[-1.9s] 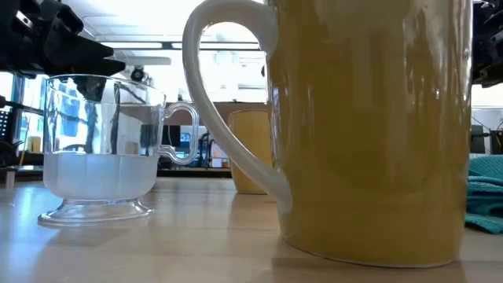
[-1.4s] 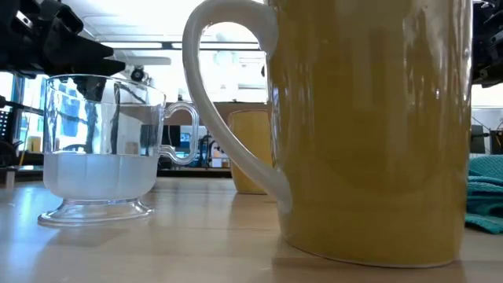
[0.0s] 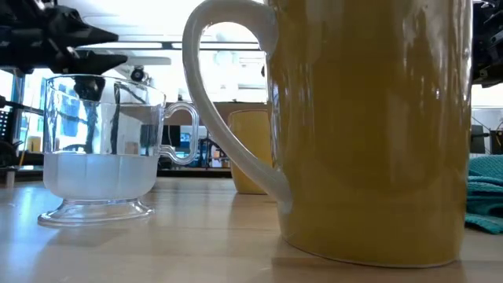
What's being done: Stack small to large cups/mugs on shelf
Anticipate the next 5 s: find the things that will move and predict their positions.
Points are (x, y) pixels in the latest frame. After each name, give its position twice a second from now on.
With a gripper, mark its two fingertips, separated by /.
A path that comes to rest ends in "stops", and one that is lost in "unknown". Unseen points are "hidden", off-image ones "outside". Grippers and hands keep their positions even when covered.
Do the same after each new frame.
left gripper: (119, 37)/(128, 58) (123, 42)/(130, 63) (124, 47)/(130, 67) (121, 50)/(128, 71) (121, 50)/(128, 71) (118, 48)/(126, 70) (110, 41)/(120, 66) (100, 33)/(112, 60) (100, 34)/(113, 60) stops
right gripper: (424, 61)/(413, 75) (410, 50)/(398, 67) (395, 43)/(383, 63) (379, 29)/(368, 50) (369, 8)/(360, 31) outside outside outside outside outside outside

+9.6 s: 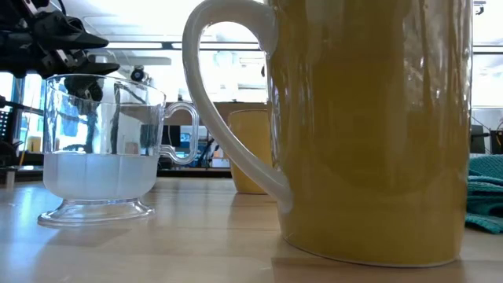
yellow mug with white handle: (358, 123) (358, 123) (358, 123) (358, 123) (358, 123) (358, 123) (352, 111) (311, 78) (301, 48) (282, 30) (283, 41)

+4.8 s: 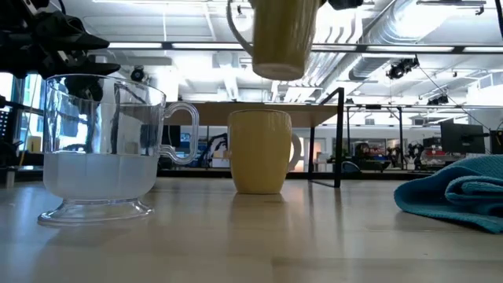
yellow mug with white handle: (281, 33) (286, 53) (292, 65) (295, 71) (292, 76) (293, 76) (292, 77) (291, 77) (289, 76) (288, 75) (292, 74)
right gripper: (303, 2)/(308, 9) (303, 28)/(307, 33) (307, 44)/(312, 48) (308, 51)/(313, 55) (305, 58)/(310, 61) stops

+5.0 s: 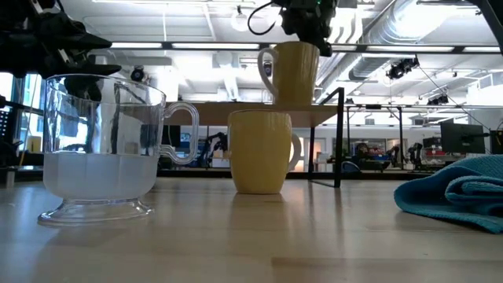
right gripper: (304, 55)/(309, 58) (300, 56)/(305, 59) (301, 56)/(305, 59) (301, 57)/(305, 60) (300, 57)/(305, 61) (299, 57)/(305, 61) (299, 57)/(306, 61) (298, 57)/(307, 61) (293, 57)/(309, 61) (289, 56)/(310, 59) (286, 50)/(316, 47)

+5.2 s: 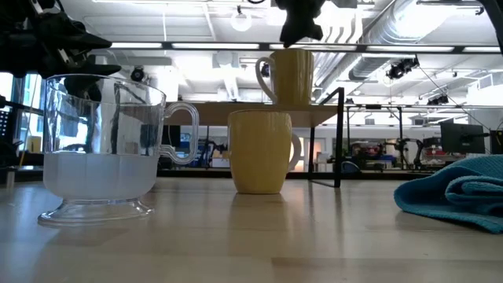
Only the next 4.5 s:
right gripper: (284, 47)/(319, 40) (281, 42)/(316, 35) (282, 46)/(316, 39) (282, 50)/(315, 43) (281, 54)/(313, 48) (285, 55)/(313, 48) (290, 55)/(313, 47) (296, 55)/(309, 45) (298, 55)/(297, 42) (297, 51)/(307, 38)

